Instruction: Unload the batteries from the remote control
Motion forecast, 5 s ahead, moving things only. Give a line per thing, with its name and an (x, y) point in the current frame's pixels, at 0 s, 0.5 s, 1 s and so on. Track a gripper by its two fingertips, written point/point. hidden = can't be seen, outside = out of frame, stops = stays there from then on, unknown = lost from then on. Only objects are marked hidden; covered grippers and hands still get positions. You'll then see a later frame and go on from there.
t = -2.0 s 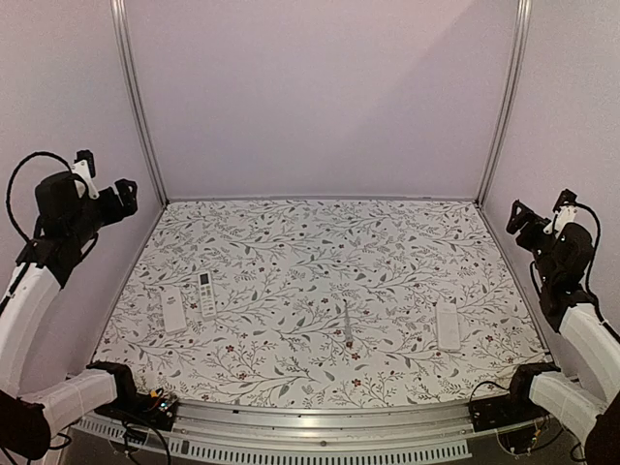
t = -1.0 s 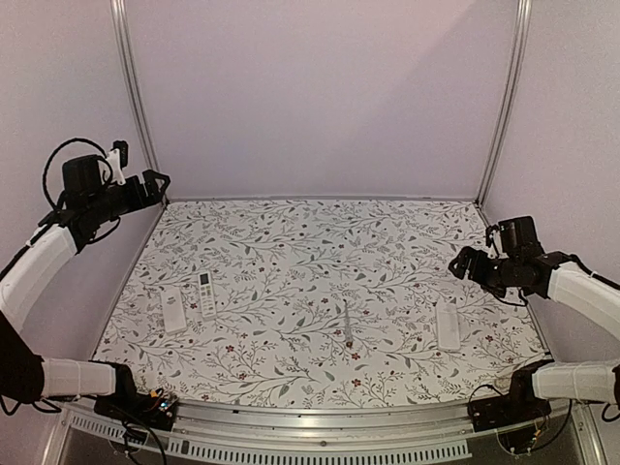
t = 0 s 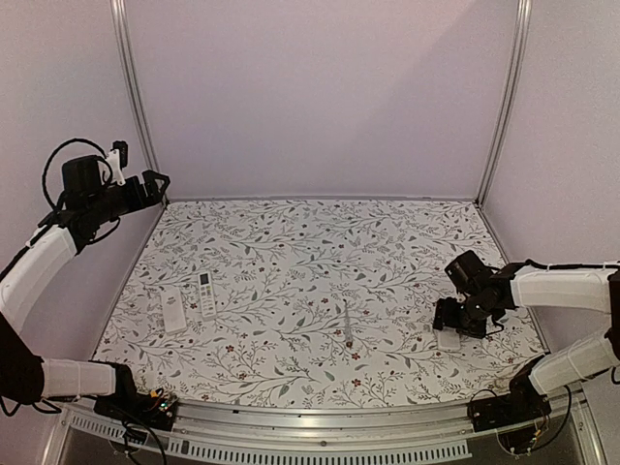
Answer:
white remote control: (448, 325) (447, 325) (439, 323) (432, 321) (433, 322) (418, 313) (365, 292) (326, 289) (311, 291) stops
small white battery cover: hidden hidden hidden hidden hidden (411, 295) (354, 279) (314, 276) (295, 280) stops
robot's left gripper: (141, 189)/(169, 180) (142, 189)/(169, 180) (143, 191)/(170, 181) (144, 191)/(171, 181) (152, 193)/(179, 184) (217, 223)/(240, 220) (274, 257)/(289, 259) (285, 270)/(296, 268) (290, 277)/(297, 273) (292, 280)/(297, 276) (293, 282)/(296, 279)
robot's right gripper: (435, 324)/(463, 330) (432, 327)/(457, 330) (419, 327)/(444, 327) (420, 327)/(443, 328) (421, 326)/(442, 327) (408, 320)/(428, 317) (360, 306)/(378, 298) (323, 306)/(338, 294) (308, 309)/(322, 294) stops

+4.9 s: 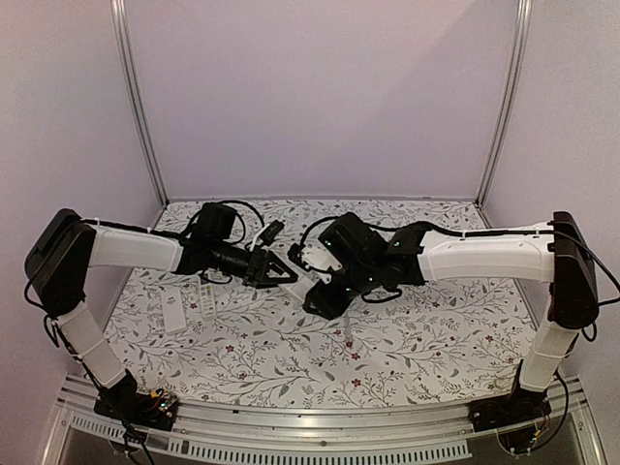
white remote control: (308, 293) (310, 294) (303, 277) (296, 261) (294, 256) (295, 259) (297, 262) (299, 265) (301, 269) stops
small white battery cover: (292, 282) (293, 284) (285, 267) (276, 250) (273, 245) (275, 247) (276, 249) (279, 252) (281, 255) stops
robot's left gripper: (293, 282)/(296, 279) (294, 283)/(296, 281) (295, 281)/(296, 279) (274, 247)/(274, 246) (271, 243)/(271, 242) (275, 246)/(274, 246) (277, 249)/(276, 249) (280, 252)/(279, 252) (284, 256)/(282, 254) (279, 247)/(281, 248) (278, 249)/(283, 252)
robot's right gripper: (306, 308)/(320, 292) (308, 309)/(322, 291) (303, 311)/(329, 282) (337, 254)/(369, 249) (320, 254)/(338, 255) (304, 260)/(314, 259) (299, 267)/(303, 266) (301, 269)/(303, 269) (303, 272)/(305, 272) stops

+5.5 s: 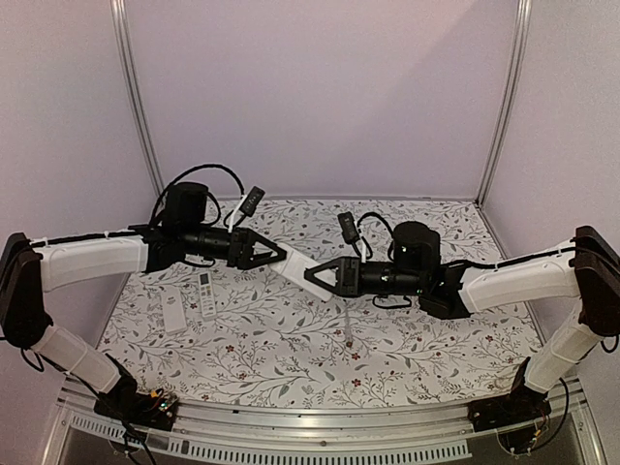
white remote control: (302, 271) (304, 269) (306, 266) (310, 264) (314, 266) (318, 270) (334, 268) (352, 266) (346, 273) (323, 281) (311, 308)
small white battery cover: (282, 258) (283, 256) (284, 252) (286, 248) (287, 248) (282, 255) (256, 287) (229, 320) stops
robot's left gripper: (281, 251)/(285, 255) (280, 249)/(285, 252) (280, 249)/(283, 251) (281, 248)/(282, 249) (280, 247)/(280, 247) (280, 247)/(280, 247) (279, 244)/(279, 244) (221, 208)/(234, 206) (163, 204)/(187, 197) (183, 212)/(202, 207) (217, 230)/(234, 228)
robot's right gripper: (306, 276)/(308, 276) (308, 274)/(310, 274) (309, 271)/(312, 271) (313, 267)/(315, 268) (317, 269)/(319, 270) (321, 272)/(324, 272) (324, 274)/(327, 275) (353, 267)/(356, 268) (349, 275)/(354, 277) (326, 276)/(330, 277) (302, 328)/(305, 328)

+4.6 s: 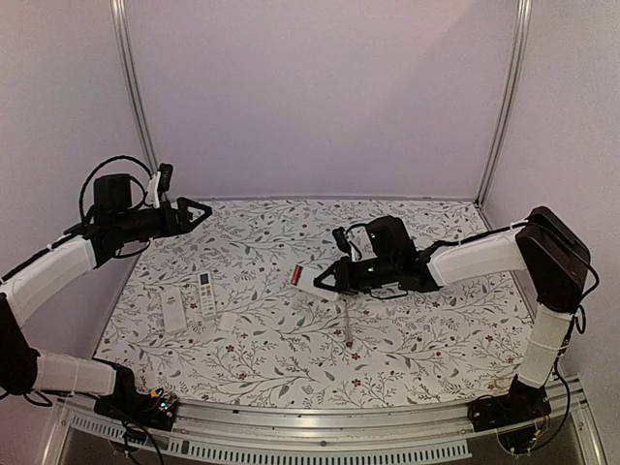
white remote control: (316, 283) (309, 317) (305, 337) stops
robot's left gripper: (193, 216)/(211, 211) (219, 232)/(237, 230) (223, 236)/(241, 234) (212, 225)/(233, 224) (204, 219)/(227, 217) (204, 219)/(227, 218) (204, 220)/(227, 218) (204, 221)/(228, 219) (205, 221)/(228, 219) (205, 221)/(228, 219) (212, 219)/(232, 219)
robot's right gripper: (316, 284)/(319, 285) (305, 333)/(308, 334) (304, 334)/(317, 335) (312, 307)/(334, 305) (331, 310)/(353, 310) (343, 323)/(360, 324) (340, 322)/(353, 322) (343, 326)/(355, 325) (354, 327)/(364, 326) (352, 326)/(359, 325) (351, 323)/(355, 322)

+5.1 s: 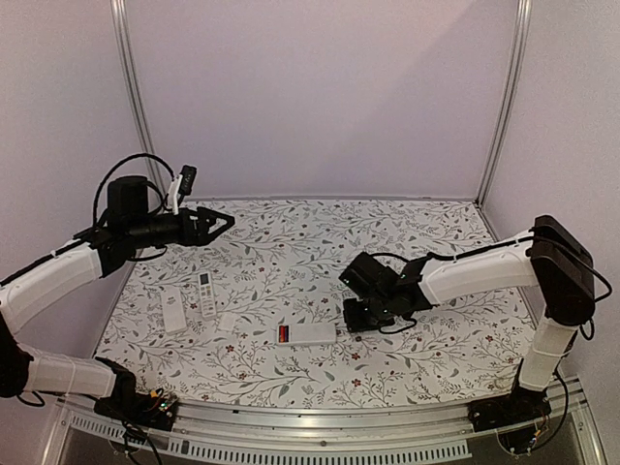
thin clear-handled screwdriver: (350, 320) (321, 298) (310, 296) (299, 294) (291, 293) (290, 285) (285, 250) (278, 228) (279, 225) stops
robot's left gripper: (217, 220)/(234, 221) (252, 238)/(259, 247) (270, 260)/(269, 265) (272, 262)/(270, 264) (271, 263)/(271, 263) (270, 255)/(270, 255) (249, 217)/(249, 217) (245, 207)/(245, 207) (246, 204)/(246, 204) stops
robot's right gripper: (351, 321)/(355, 321) (319, 296)/(321, 295) (299, 292)/(301, 291) (294, 296)/(296, 295) (292, 296)/(293, 295) (289, 289)/(302, 283) (307, 249)/(320, 246) (294, 227)/(302, 225) (289, 227)/(297, 225) (286, 228)/(292, 227) (287, 231)/(289, 231)

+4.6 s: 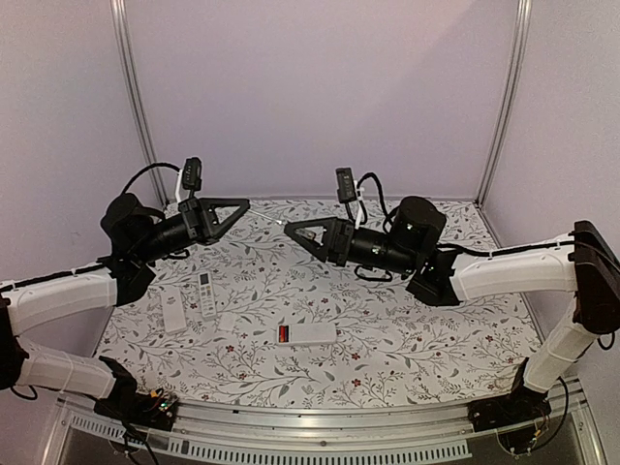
white remote control: (306, 333) (306, 333) (306, 333) (306, 333) (306, 333) (306, 333) (315, 336) (327, 340) (342, 348) stops
thin clear-handled screwdriver: (282, 223) (282, 225) (312, 232) (346, 242) (354, 249) (362, 256) (364, 258) (364, 260) (374, 269) (383, 278) (383, 278)
robot's left gripper: (248, 203)/(248, 203) (249, 202)/(249, 202) (254, 221)/(255, 214) (251, 272)/(268, 264) (261, 315)/(284, 306) (269, 320)/(291, 310) (279, 327)/(302, 318) (301, 328)/(323, 320) (319, 327)/(340, 323) (309, 345)/(332, 340) (313, 365)/(337, 357)
robot's right gripper: (286, 229)/(291, 228) (287, 232)/(289, 231) (308, 234)/(310, 234) (360, 248)/(363, 248) (364, 257)/(367, 257) (365, 259)/(368, 259) (364, 261)/(367, 261) (367, 263)/(370, 263) (378, 272)/(382, 272) (386, 282)/(389, 282) (385, 282)/(389, 283)

